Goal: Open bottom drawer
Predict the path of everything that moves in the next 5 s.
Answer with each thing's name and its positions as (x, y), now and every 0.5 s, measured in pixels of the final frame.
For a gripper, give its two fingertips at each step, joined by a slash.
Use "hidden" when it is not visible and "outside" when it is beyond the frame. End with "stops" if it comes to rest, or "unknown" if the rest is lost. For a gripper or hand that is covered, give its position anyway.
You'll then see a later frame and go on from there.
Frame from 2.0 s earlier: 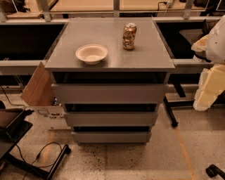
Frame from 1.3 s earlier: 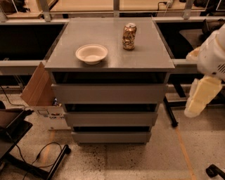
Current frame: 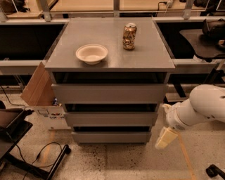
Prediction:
white robot gripper with yellow fingers: (163, 106)/(159, 147) (160, 114)/(156, 153) (156, 122)/(153, 160) (152, 130)/(151, 163) (148, 135)/(149, 165) (147, 135)/(147, 165) (142, 134)/(142, 165) (137, 133)/(139, 162) (135, 133)/(136, 160) (134, 132)/(135, 158) (133, 131)/(135, 156)

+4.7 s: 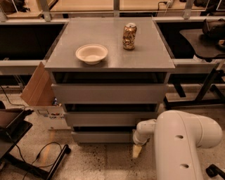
grey drawer: (111, 136) (111, 136) (111, 136) (111, 136) (111, 136) (111, 136) (111, 136) (111, 137) (111, 139) (111, 140) (111, 142)
white robot gripper with yellow fingers: (134, 131)/(135, 157) (133, 130)/(135, 156) (133, 130)/(134, 155) (132, 130)/(133, 155) (131, 129)/(132, 154) (130, 130)/(131, 152) (129, 133)/(129, 148) (129, 136)/(129, 144) (130, 139)/(129, 145) (130, 142)/(130, 146) (131, 146)/(131, 150)

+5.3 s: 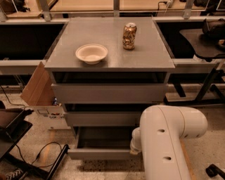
grey drawer: (110, 144) (110, 145) (110, 145) (110, 145) (110, 145) (110, 146) (110, 148) (110, 151) (110, 151) (110, 152) (110, 154)
white robot gripper with yellow fingers: (133, 149)/(133, 154) (133, 152)/(133, 157) (133, 152)/(133, 156) (133, 148)/(132, 161) (133, 143)/(131, 166) (135, 150)/(133, 168) (137, 159)/(136, 169) (138, 164)/(137, 173) (138, 165)/(138, 172) (138, 166)/(138, 174) (139, 169)/(140, 176)

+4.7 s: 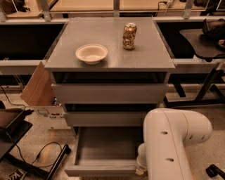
grey drawer: (110, 153) (110, 154) (110, 156) stops
white robot gripper with yellow fingers: (139, 167)/(139, 174) (140, 170)/(140, 177) (141, 174)/(142, 179) (141, 174)/(142, 179) (142, 174)/(142, 179) (142, 175)/(142, 179) (143, 175)/(143, 179) (143, 176)/(143, 179) (143, 176)/(143, 179) (143, 175)/(143, 179) (142, 171)/(142, 179)

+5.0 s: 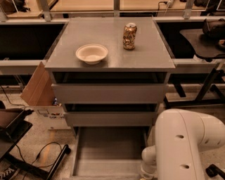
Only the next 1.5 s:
white robot gripper with yellow fingers: (142, 171)/(142, 179) (144, 166)/(147, 179) (147, 160)/(152, 179) (149, 157)/(155, 179)

